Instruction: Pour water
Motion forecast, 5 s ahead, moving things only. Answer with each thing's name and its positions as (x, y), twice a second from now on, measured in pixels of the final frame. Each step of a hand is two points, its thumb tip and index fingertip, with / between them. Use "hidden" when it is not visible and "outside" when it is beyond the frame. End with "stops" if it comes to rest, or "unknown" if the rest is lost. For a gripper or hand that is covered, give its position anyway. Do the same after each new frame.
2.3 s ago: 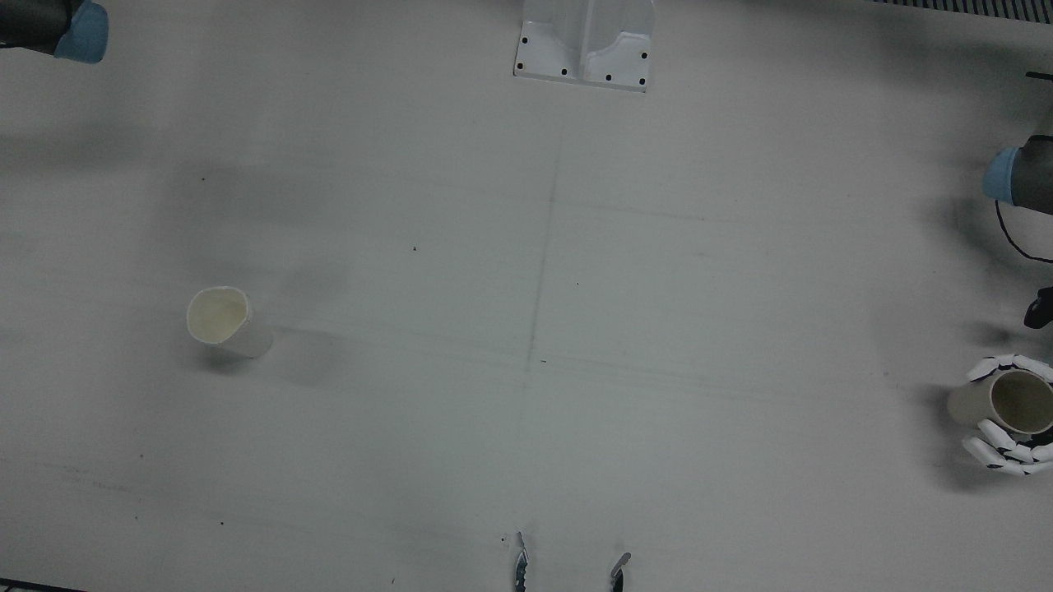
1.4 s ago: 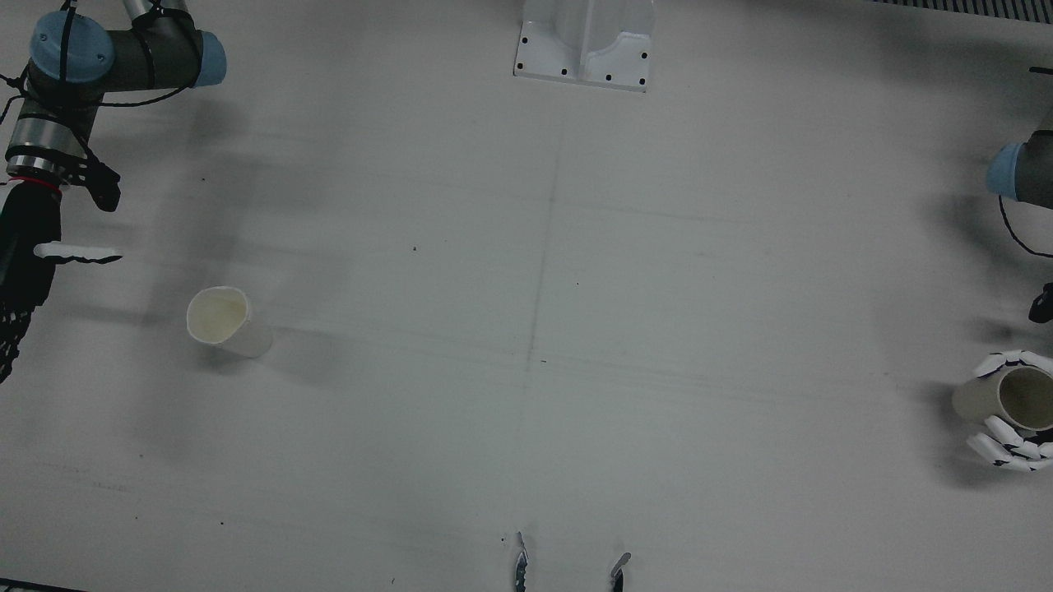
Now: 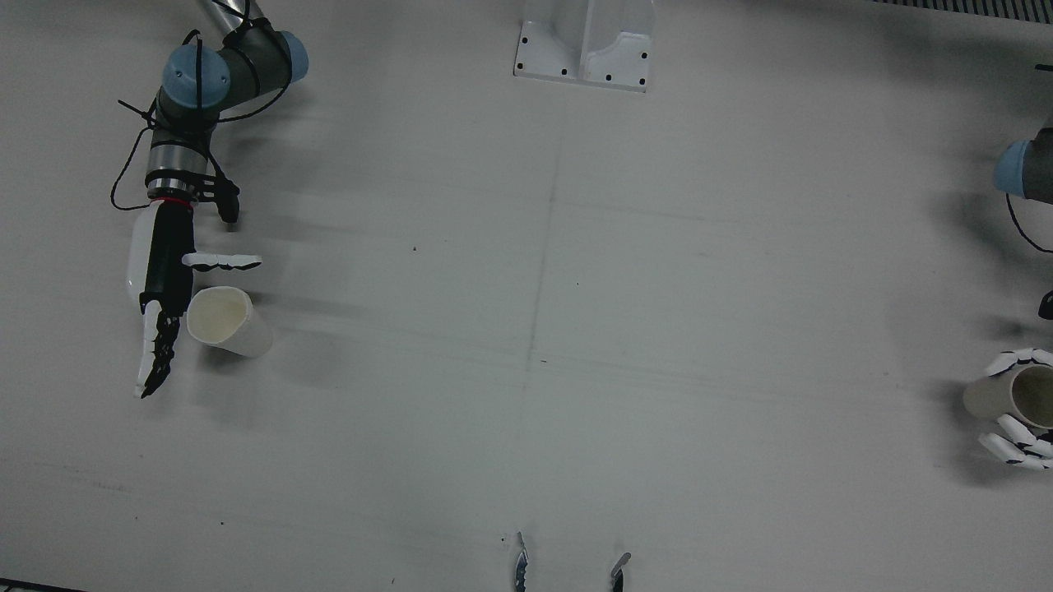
left robot hand: (260, 261)/(138, 395) (263, 267)/(137, 397) (266, 272)/(135, 399) (272, 273)/(143, 402) (278, 276)/(171, 393) (283, 280)/(209, 378) (284, 284)/(229, 366) (273, 298)/(234, 358) (262, 310)/(229, 357) (257, 311)/(223, 356) (252, 312)/(218, 355)

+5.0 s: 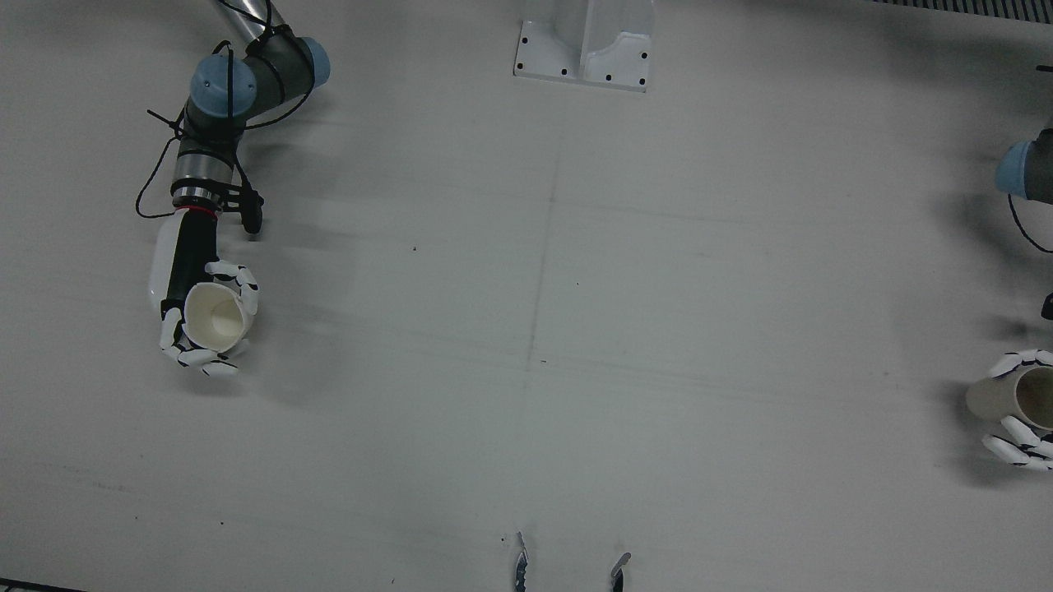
white paper cup: (219, 317) (180, 314) (154, 313) (138, 315) (167, 300) (267, 260) (367, 219) (383, 216) (398, 213) (324, 230) (184, 260)
grey-beige cup: (1018, 396) (1000, 395) (898, 372) (729, 332) (619, 302) (598, 288) (578, 275) (558, 267) (538, 260) (604, 289) (731, 345)
left robot hand: (252, 312)/(217, 355) (216, 310)/(173, 355) (194, 310)/(143, 357) (182, 313)/(126, 360) (209, 292)/(160, 345) (296, 235)/(275, 301) (384, 178)/(390, 257) (393, 174)/(411, 263) (401, 171)/(431, 270) (336, 195)/(347, 295) (218, 239)/(187, 334)
right robot hand: (989, 375)/(1002, 418) (967, 369)/(978, 417) (868, 342)/(870, 390) (706, 298)/(695, 343) (600, 266)/(581, 308) (581, 251)/(560, 293) (563, 237)/(540, 278) (543, 230)/(519, 270) (523, 223)/(499, 262) (585, 253)/(566, 295) (705, 310)/(696, 357)

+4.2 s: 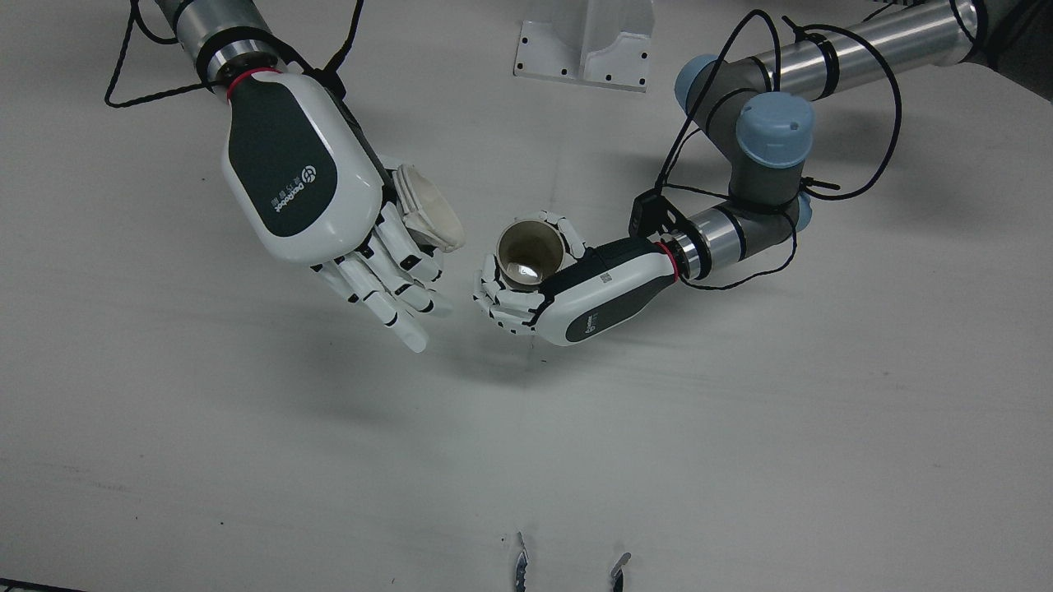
white paper cup: (405, 212) (265, 243) (126, 273) (35, 297) (32, 308) (28, 320) (26, 326) stops
grey-beige cup: (530, 257) (657, 312) (785, 368) (887, 404) (943, 404) (1000, 403) (1031, 403) (1032, 403) (1034, 406) (1026, 417) (999, 440)
left robot hand: (405, 169)/(439, 273) (287, 213)/(280, 311) (168, 258)/(121, 350) (89, 290)/(16, 379) (81, 302)/(10, 389) (73, 313)/(3, 399) (69, 319)/(2, 409) (69, 320)/(5, 418) (69, 321)/(7, 423) (71, 321)/(11, 424) (76, 322)/(18, 423)
right robot hand: (515, 220)/(490, 258) (635, 277)/(620, 321) (755, 333)/(750, 384) (853, 371)/(857, 424) (911, 375)/(920, 425) (969, 379)/(983, 426) (1000, 382)/(1018, 426) (1000, 383)/(1019, 427) (1003, 385)/(1021, 432) (1005, 386)/(1022, 437) outside

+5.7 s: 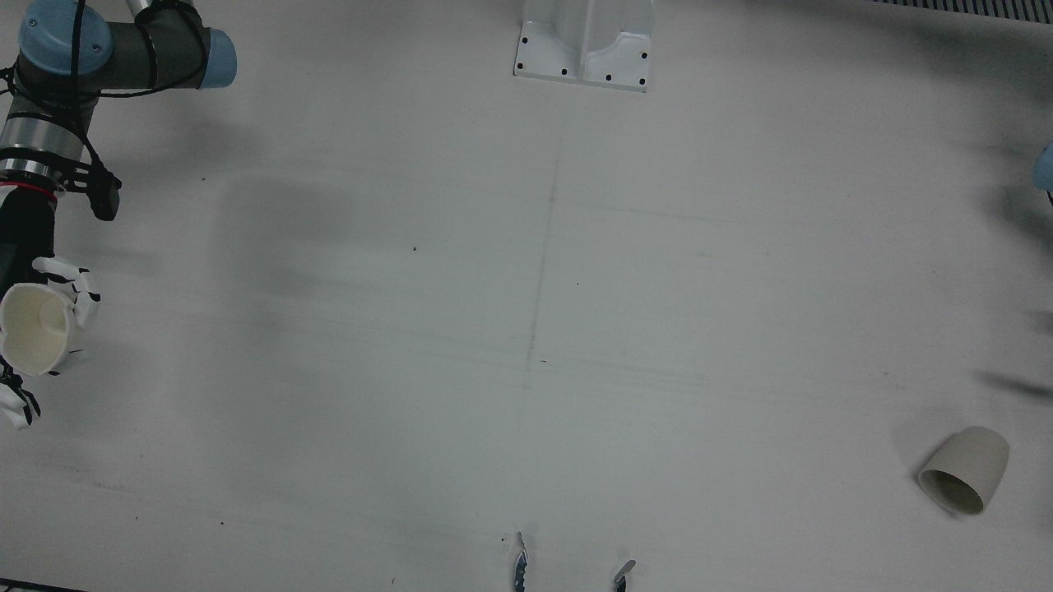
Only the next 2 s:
white paper cup: (43, 327) (71, 321) (99, 315) (124, 309) (146, 303)
left robot hand: (82, 324)/(28, 421) (108, 316)/(55, 407) (133, 308)/(83, 394) (157, 298)/(97, 387) (179, 285)/(87, 394)

